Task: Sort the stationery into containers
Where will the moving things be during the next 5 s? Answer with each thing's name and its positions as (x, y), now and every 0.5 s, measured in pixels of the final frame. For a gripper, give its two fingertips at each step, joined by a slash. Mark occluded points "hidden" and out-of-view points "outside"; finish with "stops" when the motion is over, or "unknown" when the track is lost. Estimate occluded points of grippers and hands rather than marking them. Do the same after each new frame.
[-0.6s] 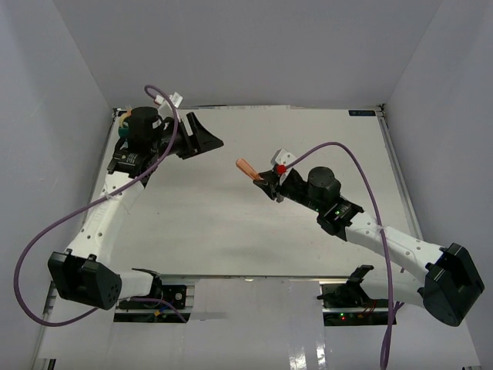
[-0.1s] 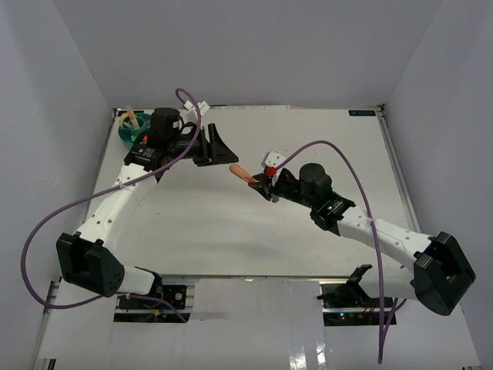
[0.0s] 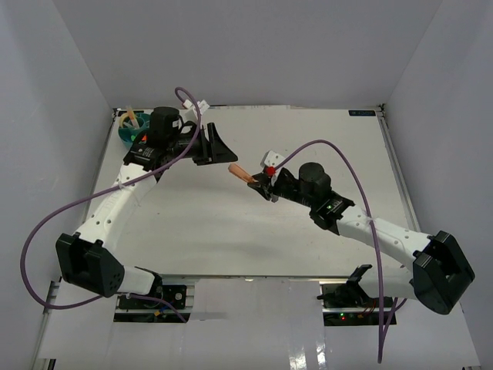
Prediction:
orange highlighter: (243, 174) (242, 174) (241, 174) (240, 172) (239, 171) (240, 170) (237, 166) (226, 150) hidden hidden hidden
robot's left gripper: (229, 159)/(237, 157) (226, 156)/(234, 155) (228, 162)/(235, 161) (231, 164)/(235, 164) (233, 163)/(236, 163) (235, 161)/(238, 160) (235, 159)/(238, 159) (225, 143)/(228, 143) (139, 140)/(142, 138) (104, 137)/(106, 134) (106, 129)/(109, 126)
robot's right gripper: (248, 182)/(251, 177) (246, 182)/(249, 176) (246, 182)/(248, 176) (245, 180)/(248, 175) (244, 179)/(246, 173) (244, 176)/(247, 171) (244, 176)/(247, 170) (242, 188)/(256, 163) (253, 203)/(268, 183) (255, 205)/(270, 187) (257, 205)/(273, 186)

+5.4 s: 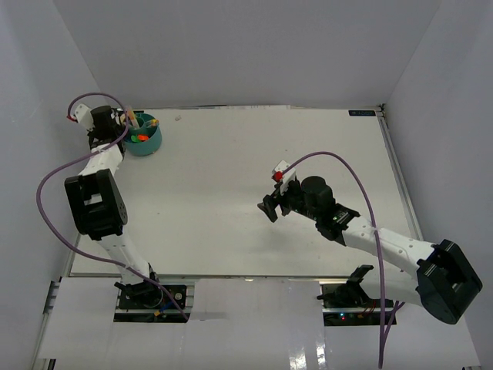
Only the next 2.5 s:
robot's left gripper: (112, 131)/(114, 128) (115, 133)/(119, 126) (112, 141)/(117, 132) (105, 149)/(121, 133) (131, 164)/(156, 156) (127, 185)/(153, 176)
robot's right gripper: (258, 204)/(274, 186) (258, 205)/(274, 187) (258, 205)/(274, 187) (278, 179)/(302, 166) (332, 173)/(363, 167) (332, 183)/(362, 178)

